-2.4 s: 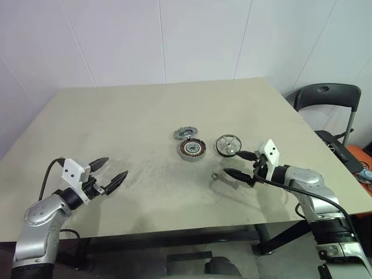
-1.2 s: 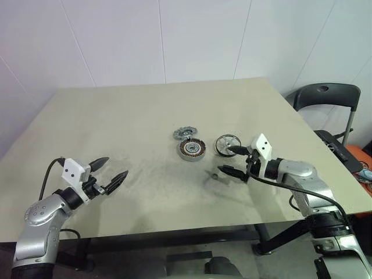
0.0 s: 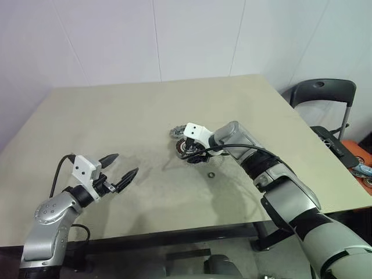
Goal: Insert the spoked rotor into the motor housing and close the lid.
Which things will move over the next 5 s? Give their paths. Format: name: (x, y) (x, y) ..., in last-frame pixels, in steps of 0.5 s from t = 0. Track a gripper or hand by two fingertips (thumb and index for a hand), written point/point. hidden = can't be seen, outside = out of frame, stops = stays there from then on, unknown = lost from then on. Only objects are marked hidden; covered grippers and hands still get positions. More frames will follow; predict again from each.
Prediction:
motor housing with copper coils: (189, 149) (188, 149) (185, 154) (181, 165) (177, 175) stops
round gray lid: (181, 132) (179, 132) (176, 137) (171, 146) (167, 154) stops
right gripper: (187, 143)/(187, 161) (186, 147)/(184, 156) (185, 152)/(182, 161) (183, 163)/(179, 172) (181, 173)/(177, 183) (178, 168)/(169, 194) (208, 154)/(201, 173) (212, 161)/(205, 180) (213, 166)/(205, 184) (209, 173)/(208, 178) (205, 170)/(204, 176)

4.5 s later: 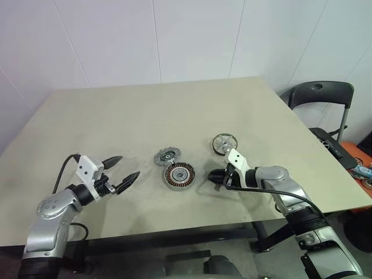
small metal bearing ring: (211, 176) (207, 173) (184, 159) (175, 163) (178, 172) (178, 173) stops
right gripper: (209, 173)/(208, 178) (205, 170)/(204, 176) (183, 156)/(181, 162) (174, 160)/(173, 166) (176, 169)/(175, 174) (177, 171)/(176, 176) (177, 171)/(176, 176) (178, 168)/(174, 178) (178, 161)/(172, 180) (178, 158)/(174, 169) (177, 171)/(176, 176)
human hand: outside outside outside outside outside outside (365, 141)/(360, 139) (364, 143)/(359, 141) (362, 142)/(356, 141) (350, 138)/(342, 140) (338, 139)/(330, 140)

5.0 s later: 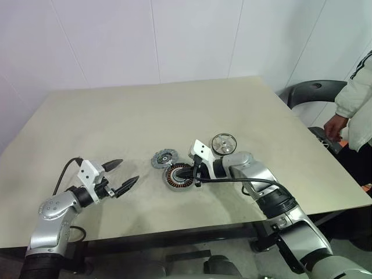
spoked metal rotor: (224, 145) (224, 145) (224, 145) (224, 145) (224, 145) (224, 145) (224, 145) (222, 143) (176, 156) (141, 174) (137, 179)
left gripper: (123, 160)/(139, 176) (124, 159)/(140, 175) (126, 157)/(142, 174) (127, 156)/(143, 172) (127, 155)/(144, 171) (128, 155)/(145, 171) (128, 155)/(145, 171) (128, 154)/(145, 171) (128, 154)/(145, 171) (125, 157)/(141, 173) (119, 163)/(135, 175)
right gripper: (177, 171)/(176, 176) (178, 172)/(177, 175) (179, 170)/(178, 173) (180, 170)/(179, 173) (181, 170)/(180, 173) (206, 160)/(203, 161) (231, 151)/(227, 148) (240, 152)/(233, 144) (233, 155)/(225, 145) (225, 155)/(220, 151) (227, 148)/(219, 156)
human hand: (338, 139)/(330, 140) (340, 139)/(332, 141) (342, 137)/(334, 138) (325, 133)/(318, 132) (311, 129)/(306, 128) (310, 119)/(310, 122) (308, 110)/(313, 116) (260, 122)/(259, 126) (189, 148)/(179, 148) (156, 164)/(145, 162) (213, 142)/(203, 144)

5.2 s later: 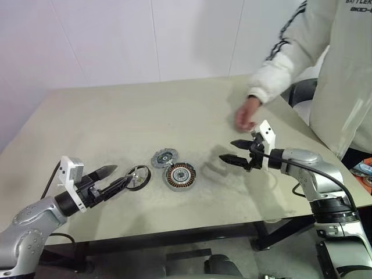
spoked metal rotor: (137, 178) (139, 176) (142, 176) (149, 175) (158, 168) (167, 161) (178, 157) (185, 165) (186, 167) (187, 170) (187, 172)
left gripper: (117, 166)/(133, 176) (130, 188)/(133, 187) (130, 192)/(133, 180) (145, 179)/(149, 164) (152, 171)/(156, 162) (162, 165)/(165, 156) (173, 161)/(176, 154) (181, 167)/(184, 161) (183, 167)/(187, 161) (186, 167)/(190, 161) (186, 167)/(190, 162)
right gripper: (230, 142)/(219, 156) (225, 138)/(216, 159) (221, 149)/(216, 171) (220, 148)/(214, 170) (221, 148)/(215, 170) (222, 148)/(215, 169) stops
human hand: (253, 124)/(245, 130) (314, 115)/(307, 116) (320, 130)/(314, 127) (325, 135)/(319, 132) stops

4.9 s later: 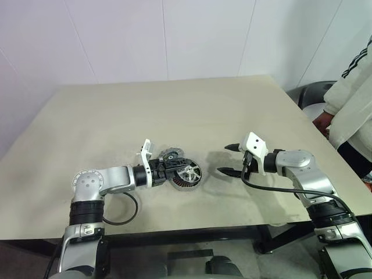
motor housing with copper coils: (186, 177) (183, 177) (179, 177) (179, 177) (179, 177) (178, 177) (178, 177) (178, 177) (178, 177) (178, 175) (182, 170)
round gray lid: (171, 158) (168, 158) (165, 158) (163, 159) (163, 159) (163, 159) (163, 159) (163, 159) (163, 159) (167, 156) (179, 151)
spoked metal rotor: (188, 171) (185, 172) (180, 175) (179, 176) (179, 176) (178, 176) (178, 176) (178, 176) (178, 176) (178, 173) (182, 167)
left gripper: (187, 167)/(191, 162) (182, 169)/(187, 166) (169, 163)/(176, 164) (142, 142)/(158, 147) (131, 151)/(146, 164) (126, 164)/(139, 183) (126, 166)/(139, 185) (126, 167)/(138, 187) (126, 166)/(139, 185) stops
right gripper: (224, 147)/(217, 169) (224, 148)/(217, 169) (223, 148)/(216, 169) (216, 148)/(208, 169) (194, 157)/(190, 169) (177, 169)/(176, 173) (183, 163)/(183, 167) (188, 167)/(202, 191) (187, 169)/(205, 187) (188, 171)/(197, 180) (189, 166)/(196, 177)
human hand: (327, 134)/(320, 133) (324, 132)/(318, 131) (320, 130)/(314, 129) (319, 128)/(312, 128) (319, 129)/(315, 131) (320, 131)/(317, 135) (321, 131)/(316, 134) (357, 167)/(349, 166) outside outside outside

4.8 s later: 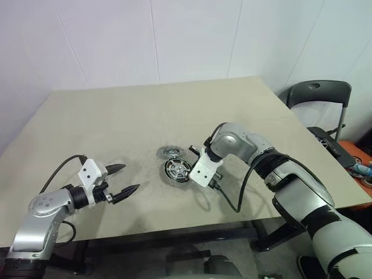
motor housing with copper coils: (178, 172) (187, 166) (184, 172) (180, 175) (179, 176) (180, 176) (180, 176) (179, 176) (178, 176) stops
round gray lid: (171, 153) (190, 147) hidden hidden (208, 170) (208, 170) (208, 169) (207, 169) (206, 168) (205, 166) (204, 161)
spoked metal rotor: (178, 170) (187, 163) (183, 170) (180, 173) (179, 174) (180, 174) (180, 174) (179, 174) (178, 174) stops
right gripper: (188, 169)/(196, 178) (191, 163)/(197, 175) (186, 169)/(186, 180) (182, 170)/(178, 181) (187, 163)/(182, 170) (205, 156)/(201, 154) (212, 173)/(205, 167) (215, 182)/(206, 173) (211, 176)/(202, 166) (206, 171)/(199, 158) (201, 167)/(193, 155)

